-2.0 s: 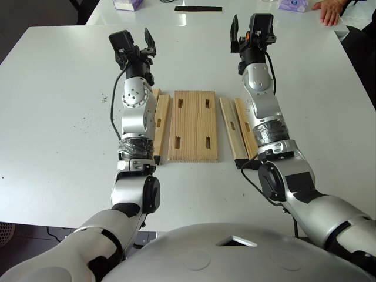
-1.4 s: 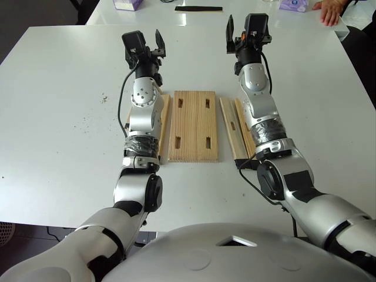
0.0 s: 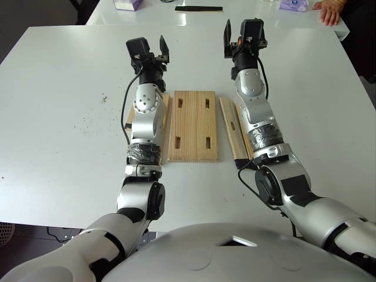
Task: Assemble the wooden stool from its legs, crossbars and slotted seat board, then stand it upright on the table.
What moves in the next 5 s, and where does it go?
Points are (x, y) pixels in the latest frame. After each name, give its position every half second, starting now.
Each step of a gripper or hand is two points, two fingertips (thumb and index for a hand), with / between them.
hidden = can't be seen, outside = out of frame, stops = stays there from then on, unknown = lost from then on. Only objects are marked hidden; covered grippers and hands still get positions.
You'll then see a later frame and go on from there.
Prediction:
short wooden crossbar: (135, 112) hidden (135, 112) (135, 112) (134, 112) (137, 92) (149, 40) (166, 17) (193, 38) (201, 42) (199, 39)
left gripper: (135, 39)/(162, 35) (128, 36)/(155, 36) (112, 96)/(132, 100) (116, 114)/(133, 119) (121, 119)/(135, 123) (127, 103)/(137, 106) (142, 56)/(150, 57) (158, 37)/(166, 38) (176, 59)/(184, 66) (180, 65)/(188, 73) (178, 68)/(185, 75)
right gripper: (229, 19)/(256, 18) (224, 21)/(251, 20) (225, 33)/(252, 34) (225, 39)/(252, 40) (224, 44)/(251, 45) (222, 38)/(245, 39) (217, 14)/(233, 14) (211, 0)/(223, 0) (204, 0)/(216, 0) (206, 0)/(218, 0) (210, 0)/(220, 0)
human hand: (313, 9)/(322, 22) (312, 8)/(321, 21) (334, 9)/(337, 15) (345, 20)/(345, 25) (347, 23)/(344, 29) outside outside outside outside outside outside

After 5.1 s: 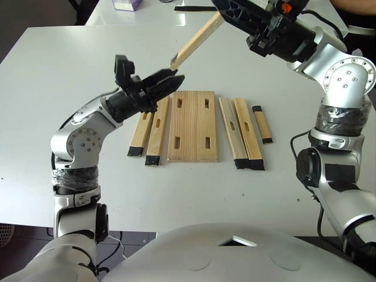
short wooden crossbar: (199, 39) (257, 73) (254, 113) (257, 114) (255, 115) (254, 115) (255, 117) (259, 119) (253, 120) stops
left gripper: (177, 69)/(184, 76) (133, 57)/(144, 51) (157, 41)/(176, 38) (158, 42)/(177, 38) (160, 43)/(179, 39) (162, 43)/(181, 40) (161, 43)/(181, 39) (156, 41)/(176, 36) stops
right gripper: (210, 0)/(221, 0) (250, 69)/(253, 58) (246, 113)/(245, 102) (249, 114)/(248, 103) (248, 114)/(247, 104) (246, 115)/(245, 105) (247, 118)/(247, 106) (253, 126)/(255, 110) (236, 62)/(245, 45) (218, 69)/(227, 53) (213, 64)/(224, 48)

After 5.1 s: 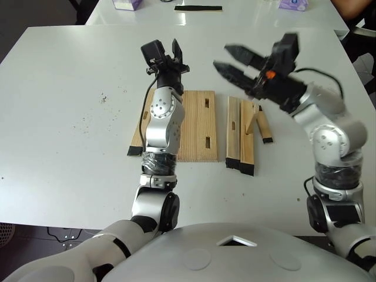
short wooden crossbar: (253, 120) (250, 119) (248, 119) (247, 116) (250, 103) (246, 103) (249, 101) (249, 101) (245, 101) (244, 100) (251, 72)
wooden leg with black tip: (247, 137) (245, 136) (244, 136) (243, 133) (244, 122) (243, 121) (242, 120) (242, 120) (241, 120) (240, 118) (239, 90)
left gripper: (156, 42)/(175, 38) (135, 35)/(157, 25) (141, 28)/(165, 19) (146, 27)/(170, 18) (145, 29)/(169, 21) (140, 31)/(163, 21) (144, 34)/(167, 26) (150, 33)/(174, 25) (155, 32)/(179, 25) (156, 33)/(180, 25) (162, 26)/(182, 18)
right gripper: (213, 62)/(224, 46) (254, 161)/(260, 149) (240, 148)/(251, 137) (239, 150)/(250, 137) (250, 136)/(263, 123) (236, 138)/(247, 125) (235, 136)/(247, 124) (237, 132)/(250, 121) (238, 134)/(252, 124) (241, 134)/(255, 125) (242, 110)/(255, 103)

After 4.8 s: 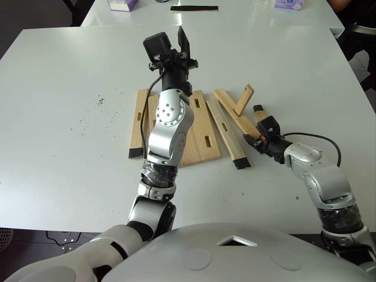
slotted wooden seat board: (190, 128) (192, 128) (192, 128) (192, 128) (192, 128) (192, 128) (192, 128) (192, 128) (191, 128) (192, 124) (193, 120)
short wooden crossbar: (244, 100) (261, 29) (255, 0) (248, 9) (249, 25) (227, 54) (198, 85) (183, 108) (189, 115) (195, 121) (195, 123)
wooden leg with black tip: (239, 118) (240, 48) (226, 26) (207, 39) (192, 54) (174, 77) (155, 101) (146, 116) (151, 119) (158, 121) (158, 124)
left gripper: (157, 33)/(180, 25) (170, 14)/(185, 8) (178, 16)/(191, 11) (185, 28)/(198, 27) (195, 38)/(204, 42) (182, 61)/(190, 68) (163, 86)/(170, 97) (155, 103)/(160, 117) (162, 108)/(166, 123) (170, 112)/(173, 129) (170, 119)/(173, 138)
right gripper: (243, 135)/(256, 125) (240, 72)/(254, 70) (235, 60)/(247, 50) (232, 81)/(241, 64) (231, 104)/(237, 85) (234, 103)/(241, 86) (239, 96)/(246, 83) (241, 92)/(249, 81) (239, 92)/(248, 81) (232, 98)/(241, 87) (227, 102)/(237, 92)

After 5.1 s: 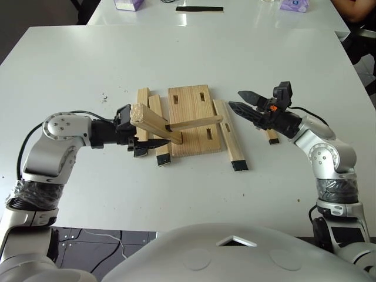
wooden leg with black tip: (142, 122) (142, 122) (142, 122) (141, 122) (139, 122) (106, 59) (145, 43) (184, 27) (201, 24) (212, 25) (242, 19)
left gripper: (167, 121)/(170, 141) (137, 125)/(145, 143) (134, 125)/(149, 134) (131, 135)/(148, 135) (129, 135)/(142, 136) (102, 90)/(120, 85) (131, 71)/(148, 77) (159, 52)/(177, 70) (167, 52)/(184, 74) (171, 56)/(186, 81) (138, 45)/(155, 63)
right gripper: (228, 102)/(238, 92) (234, 104)/(244, 94) (235, 104)/(246, 97) (235, 112)/(246, 105) (230, 116)/(241, 110) (248, 74)/(263, 72) (245, 40)/(258, 39) (242, 7)/(254, 7) (239, 0)/(250, 0) (237, 0)/(248, 0) (253, 0)/(262, 0)

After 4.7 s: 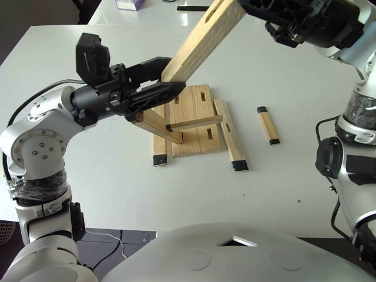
slotted wooden seat board: (193, 120) (193, 120) (193, 120) (193, 120) (194, 119) (196, 117) (196, 112) (196, 111) (195, 111) (194, 111) (192, 112)
short wooden crossbar: (194, 123) (194, 123) (194, 123) (194, 123) (194, 122) (195, 119) (193, 112) (192, 111) (191, 109) (189, 108) (186, 108)
wooden leg with black tip: (216, 25) (258, 15) (238, 103) (239, 106) (236, 107) (233, 107) (231, 104) (229, 103) (227, 102) (224, 101) (220, 101)
wooden leg with black tip: (157, 125) (157, 125) (157, 125) (157, 125) (157, 122) (157, 118) (157, 109) (156, 107) (155, 104) (153, 102) (150, 102)
left gripper: (172, 58)/(186, 84) (115, 36)/(135, 49) (100, 61)/(116, 47) (94, 62)/(110, 48) (72, 36)/(96, 24) (76, 12)/(108, 6) (172, 24)/(204, 34) (178, 44)/(205, 57) (184, 64)/(206, 80) (188, 73)/(205, 90) (182, 39)/(195, 44)
right gripper: (236, 0)/(247, 0) (264, 0)/(271, 0) (225, 112)/(226, 94) (225, 116)/(225, 98) (223, 117)/(221, 100) (220, 118)/(218, 101) (216, 114)/(217, 98) (215, 113)/(215, 97) (213, 112)/(213, 96) (211, 112)/(211, 96) (207, 111)/(207, 95)

